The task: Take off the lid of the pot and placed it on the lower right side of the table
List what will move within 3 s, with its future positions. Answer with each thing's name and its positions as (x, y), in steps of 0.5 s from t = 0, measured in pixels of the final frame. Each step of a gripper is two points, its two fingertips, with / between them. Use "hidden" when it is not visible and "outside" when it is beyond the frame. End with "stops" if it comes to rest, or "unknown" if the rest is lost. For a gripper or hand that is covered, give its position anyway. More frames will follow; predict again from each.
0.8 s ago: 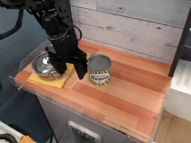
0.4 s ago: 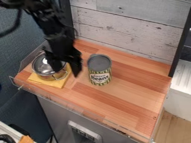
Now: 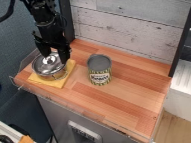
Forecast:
round steel pot lid: (49, 63) (49, 63) (50, 64) (51, 64) (76, 58) (108, 77) (128, 102)
black robot gripper: (46, 57)/(64, 63) (39, 59)/(56, 65) (41, 63)/(54, 67) (45, 62)/(53, 64) (70, 57)/(77, 60) (102, 76)/(110, 79) (122, 100)/(129, 103)

